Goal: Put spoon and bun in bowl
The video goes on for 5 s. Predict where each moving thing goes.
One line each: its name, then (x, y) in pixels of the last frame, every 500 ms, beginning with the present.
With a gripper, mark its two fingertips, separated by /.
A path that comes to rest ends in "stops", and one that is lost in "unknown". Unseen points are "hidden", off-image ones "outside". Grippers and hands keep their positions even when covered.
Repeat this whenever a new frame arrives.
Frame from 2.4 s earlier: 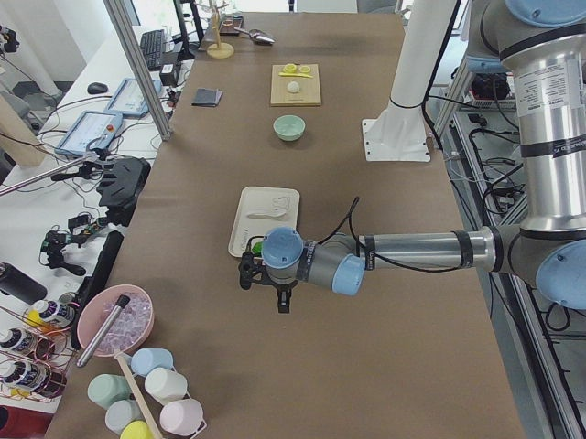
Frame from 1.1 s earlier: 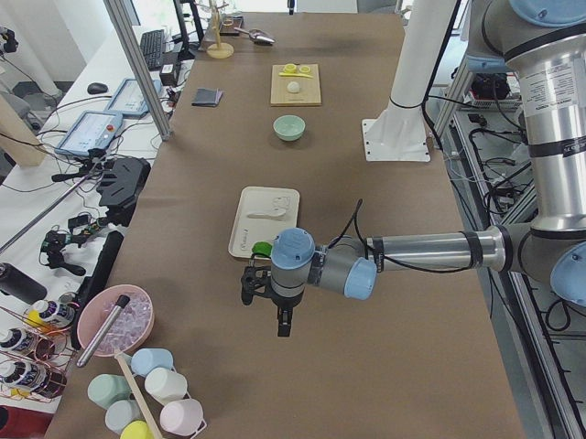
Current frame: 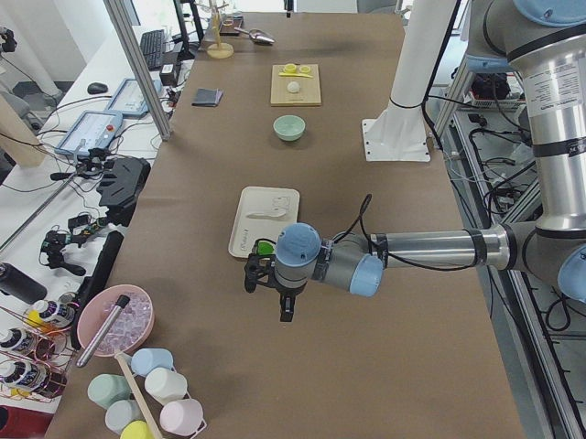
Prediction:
white spoon: (268, 213) (268, 213) (268, 213) (268, 213) (268, 213) (268, 213) (268, 213) (268, 213) (268, 213) (267, 202) (266, 190)
robot's left gripper: (285, 314)/(287, 281) (283, 314)/(285, 281) (281, 311)/(282, 278) (279, 309)/(280, 276) (267, 291)/(271, 259) (251, 243)/(253, 215) (243, 219)/(244, 197) (244, 216)/(245, 197) (254, 218)/(256, 202) (260, 220)/(261, 207) (261, 211)/(262, 208)
robot's right gripper: (290, 16)/(287, 8) (286, 12)/(284, 4) (285, 12)/(283, 4) (284, 12)/(282, 5) (278, 17)/(275, 10) (277, 42)/(274, 35) (286, 64)/(283, 56) (296, 81)/(293, 72) (298, 86)/(294, 77) (296, 88)/(294, 81) (294, 91)/(292, 83)

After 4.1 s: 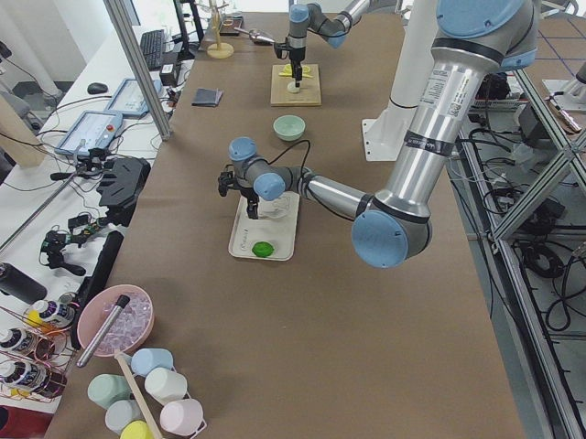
white spoon: (268, 213) (267, 201) (265, 188) (267, 174) (271, 156) (275, 139) (275, 126) (279, 123) (287, 129) hidden hidden
round white bun: (293, 87) (293, 87) (293, 87) (293, 87) (293, 87) (293, 87) (292, 85) (291, 81) hidden hidden (291, 118)
robot's left gripper: (256, 218)/(257, 203) (260, 220)/(261, 207) (261, 208)/(261, 205) (258, 166)/(258, 163) (262, 153)/(261, 150) (264, 144)/(263, 141) (268, 130)/(267, 127) (274, 126)/(273, 123) (281, 129)/(277, 117) (269, 157)/(265, 137) (269, 168)/(266, 146)
robot's right gripper: (297, 86)/(294, 77) (296, 89)/(294, 81) (294, 91)/(292, 83) (293, 90)/(291, 82) (291, 87)/(290, 82) (291, 87)/(291, 85) (291, 86)/(291, 85) (288, 87)/(287, 87) (288, 94)/(288, 93) (290, 107)/(290, 106) (289, 118)/(289, 114)

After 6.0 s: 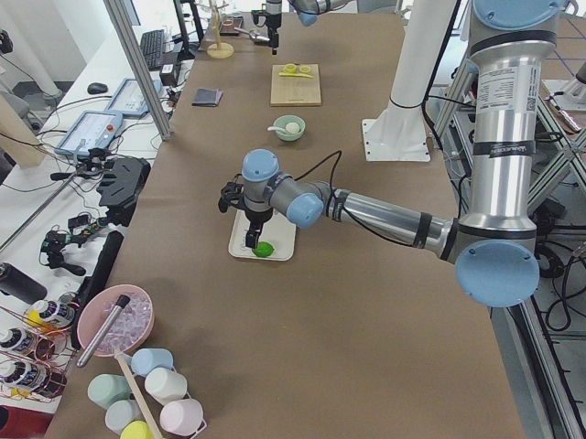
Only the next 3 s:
robot's left gripper: (254, 246)/(263, 222) (256, 285)/(267, 258) (270, 301)/(279, 272) (276, 314)/(283, 283) (286, 312)/(291, 280) stops
robot's right gripper: (275, 54)/(272, 46) (280, 28)/(275, 21) (281, 12)/(277, 5) stops

